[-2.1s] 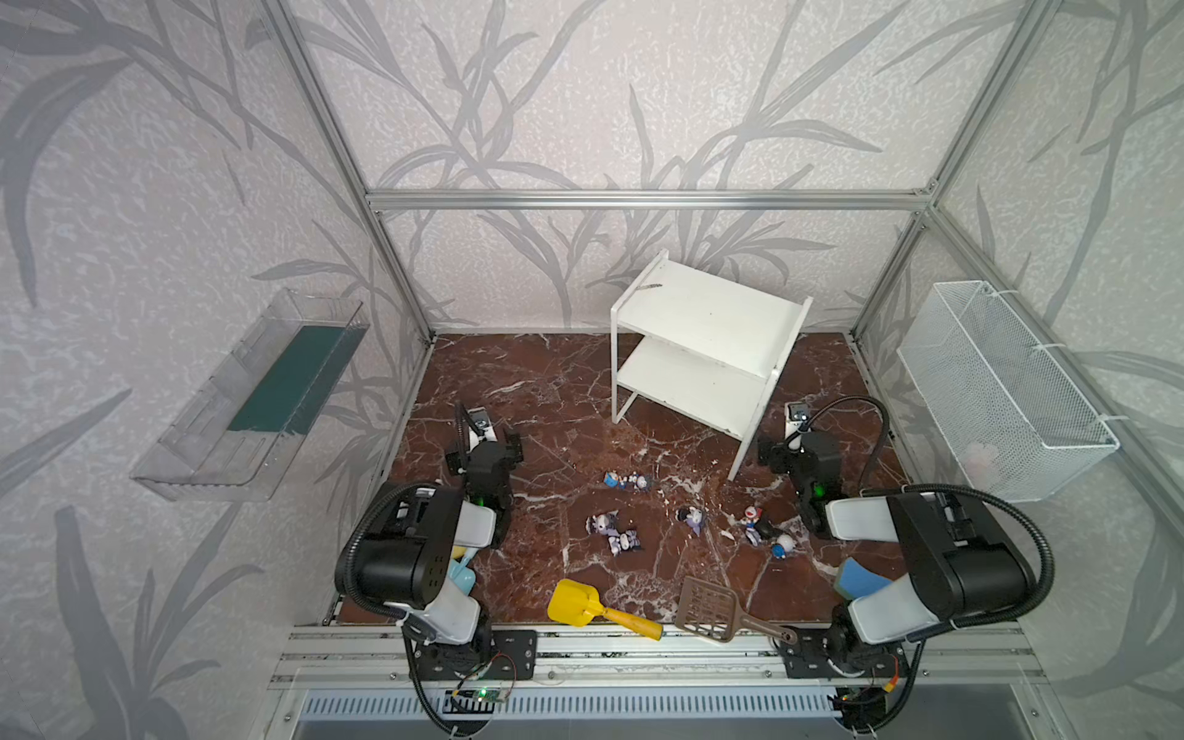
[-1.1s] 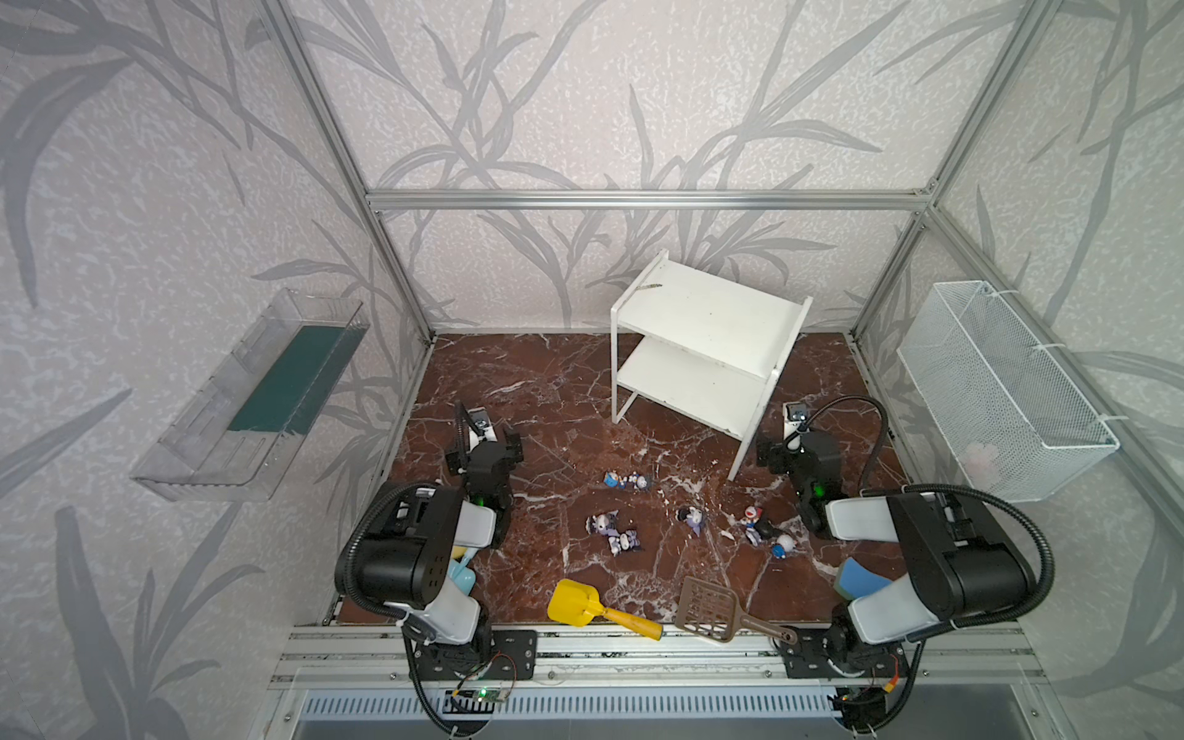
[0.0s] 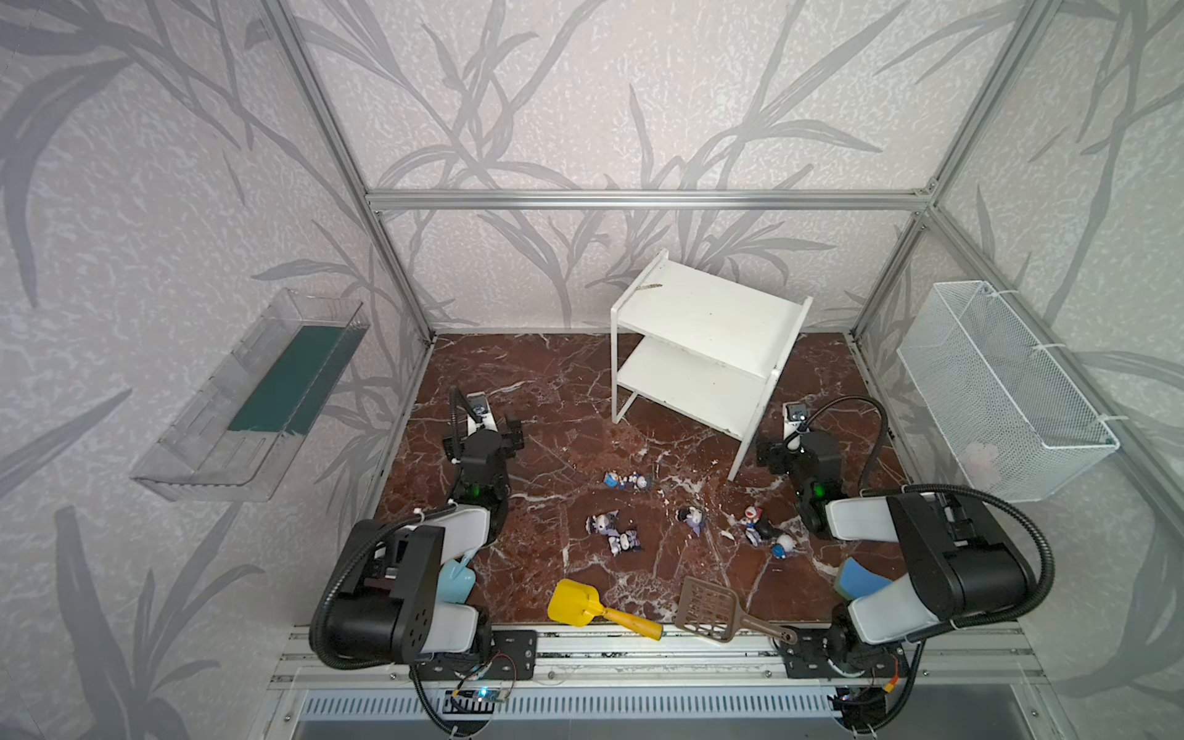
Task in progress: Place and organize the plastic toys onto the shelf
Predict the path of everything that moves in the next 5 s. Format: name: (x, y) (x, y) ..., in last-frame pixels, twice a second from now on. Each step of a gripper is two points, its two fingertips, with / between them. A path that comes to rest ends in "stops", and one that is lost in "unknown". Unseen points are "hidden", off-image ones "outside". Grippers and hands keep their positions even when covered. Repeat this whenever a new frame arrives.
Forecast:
robot's left gripper: (459, 419)/(506, 411) (469, 401)/(518, 388) (495, 441)/(545, 433) (528, 469)/(575, 467) (550, 484)/(595, 485) (551, 484)/(596, 485) (549, 483)/(594, 483) (543, 484)/(589, 483) (542, 483)/(587, 482) (542, 484)/(588, 483) (553, 487)/(597, 487)
robot's right gripper: (761, 430)/(805, 426) (761, 430)/(805, 426) (772, 422)/(817, 421) (794, 444)/(844, 456) (726, 522)/(771, 505) (664, 562)/(696, 536) (625, 573)/(649, 549) (622, 552)/(641, 540) (621, 547)/(635, 541) (625, 547)/(632, 542) (640, 542)/(646, 538)

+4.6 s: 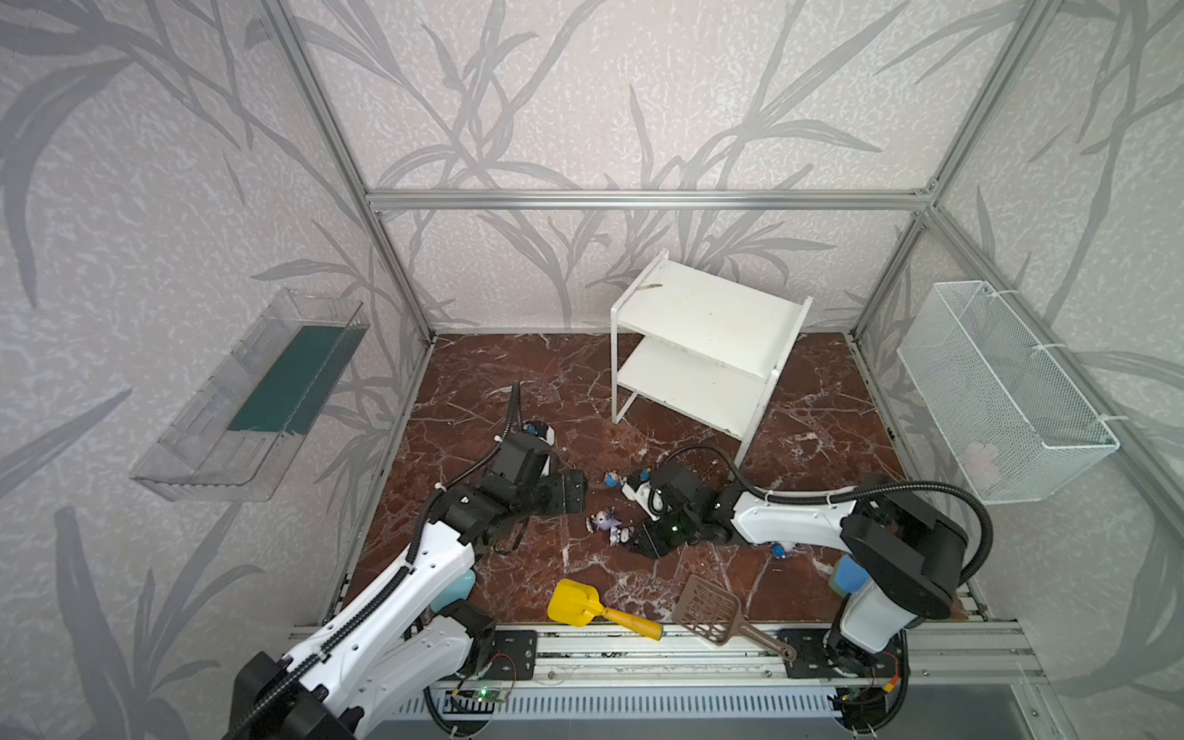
robot's left gripper: (543, 485)/(588, 484) (559, 489)/(602, 490) (600, 507)/(637, 534) (622, 505)/(642, 541) (629, 528)/(636, 564) (633, 535)/(638, 566) (635, 533)/(639, 564) (635, 530)/(637, 559) (633, 534)/(634, 562) (638, 538)/(639, 555) (645, 502)/(649, 518)
robot's right gripper: (628, 546)/(634, 542) (643, 541)/(648, 536) (667, 551)/(683, 532) (701, 562)/(722, 537) (704, 561)/(725, 537) stops

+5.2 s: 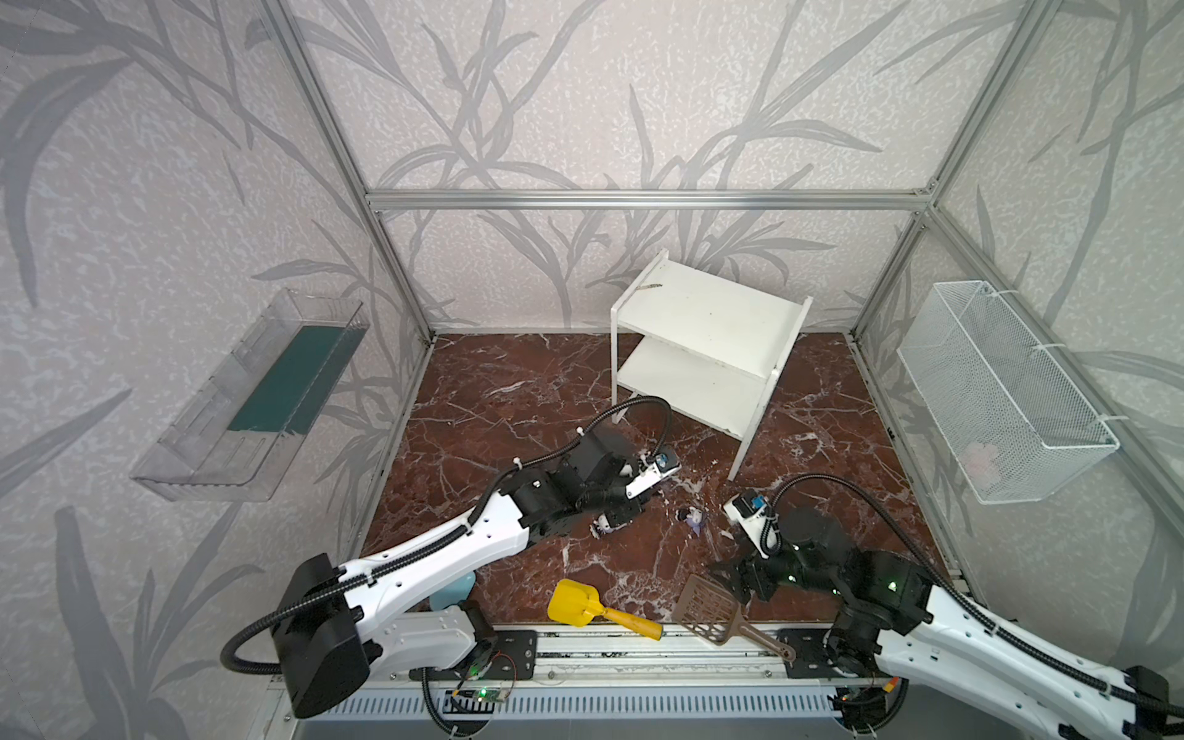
black and white eared figurine: hidden (648, 420) (642, 381) (647, 374) stops
robot's left gripper: (649, 476)/(655, 491) (647, 411)/(659, 422) (643, 377)/(654, 384) (648, 370)/(659, 376) (644, 365)/(656, 370) (645, 364)/(659, 369) (641, 362)/(662, 369) (638, 363)/(666, 372) (636, 397)/(670, 414) (648, 443)/(676, 474) (677, 486)/(686, 529)
robot's right gripper: (707, 569)/(731, 541) (702, 563)/(727, 532) (701, 557)/(729, 521) (703, 551)/(731, 513) (703, 551)/(731, 513) (704, 552)/(732, 514) (704, 552)/(731, 514) (703, 551)/(731, 513) (698, 548)/(732, 520) (700, 552)/(737, 532) (724, 554)/(764, 538)

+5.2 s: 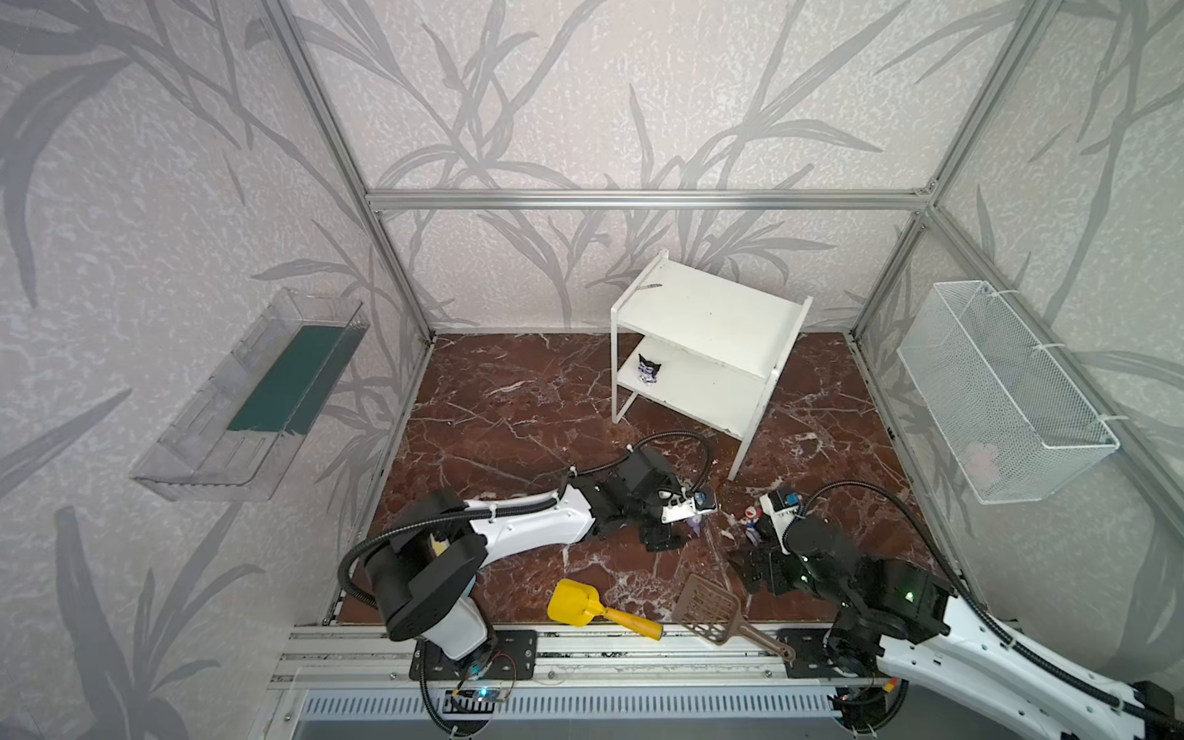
light purple figurine: (690, 518) hidden hidden (694, 525) (689, 518) (684, 504) (679, 496) (674, 494) (673, 494) (683, 495) (687, 502)
robot's left gripper: (687, 498)/(691, 541) (701, 501)/(699, 539) (701, 504)/(698, 532) (693, 514)/(690, 532) (682, 514)/(682, 528) (677, 508)/(683, 521) (672, 494)/(679, 506) (670, 496)/(678, 508) (668, 492)/(681, 513) stops
robot's right gripper: (729, 556)/(769, 543) (732, 559)/(771, 548) (732, 560)/(770, 549) (732, 561)/(770, 550) (727, 565)/(764, 550) (699, 549)/(726, 534) (693, 507)/(705, 507) (686, 496)/(692, 497) (686, 497)/(686, 497) (696, 501)/(696, 500) (700, 510)/(700, 510)

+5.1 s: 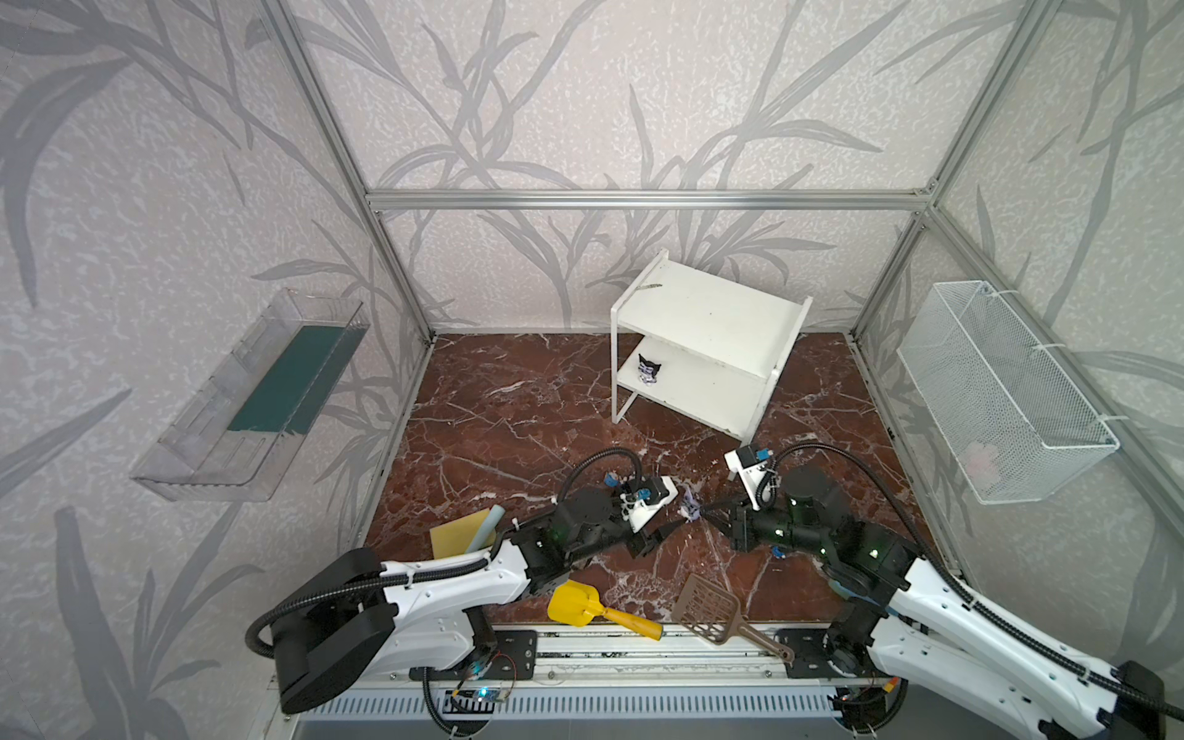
light purple figurine: (688, 503) (687, 502) (686, 500) (686, 490) (692, 449) (685, 410) (675, 393) stops
robot's left gripper: (671, 491)/(687, 522) (683, 492)/(697, 520) (689, 496)/(697, 512) (685, 487)/(693, 500) (686, 442)/(695, 453) (680, 404)/(691, 413) (672, 389)/(683, 396) (672, 384)/(683, 393) (670, 383)/(686, 394) stops
robot's right gripper: (700, 510)/(701, 510) (700, 511)/(700, 511) (700, 510)/(701, 509) (696, 513)/(711, 504) (713, 525)/(744, 503) (725, 534)/(755, 508) stops

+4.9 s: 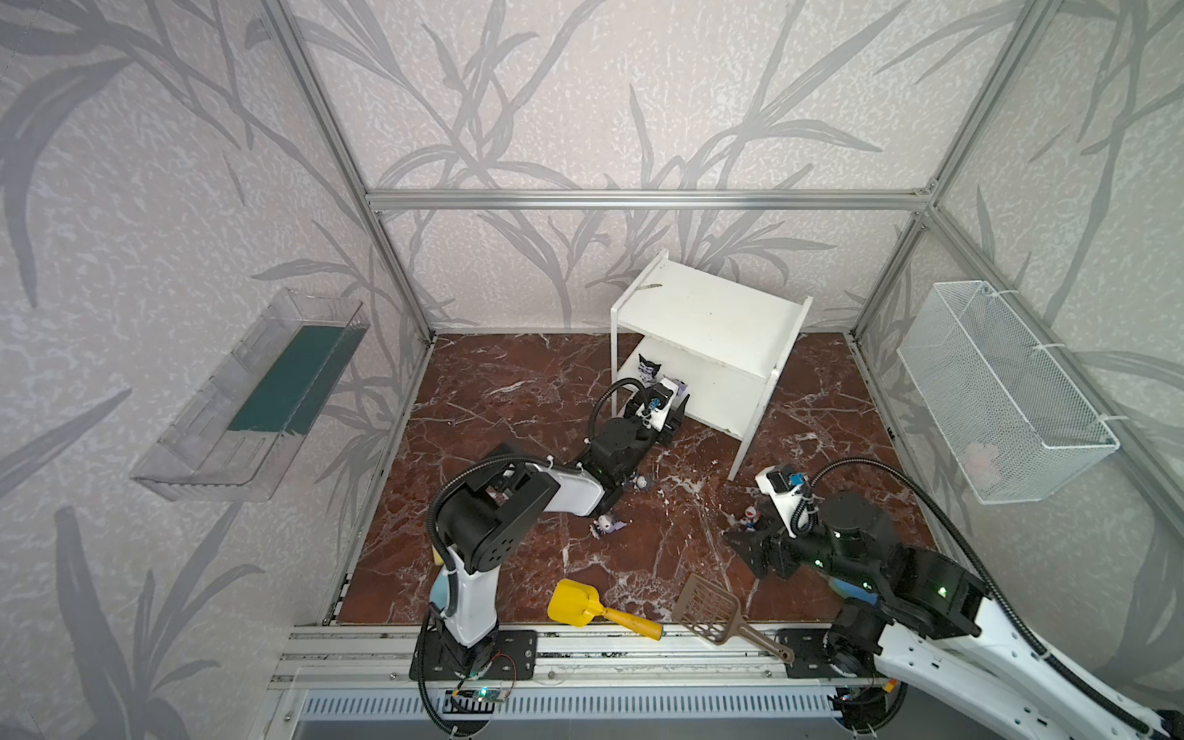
pink and blue figurine: (751, 516) (751, 516) (751, 516) (751, 516) (751, 516) (751, 516) (749, 515) (745, 516) (738, 518) (730, 521) (725, 520)
robot's left gripper: (669, 382)/(690, 397) (667, 389)/(690, 406) (661, 394)/(686, 412) (641, 428)/(681, 460) (619, 456)/(659, 488) (613, 466)/(652, 500) (611, 468)/(650, 502) (603, 468)/(643, 503) (599, 471)/(639, 504) (598, 471)/(638, 504) (606, 481)/(642, 520)
robot's right gripper: (724, 536)/(753, 508) (724, 537)/(752, 509) (723, 537)/(752, 509) (724, 536)/(758, 516) (745, 541)/(788, 544) (762, 534)/(790, 542) (749, 526)/(770, 532) (750, 520)/(771, 527) (743, 528)/(765, 533) (743, 535)/(759, 535) (727, 530)/(740, 528)

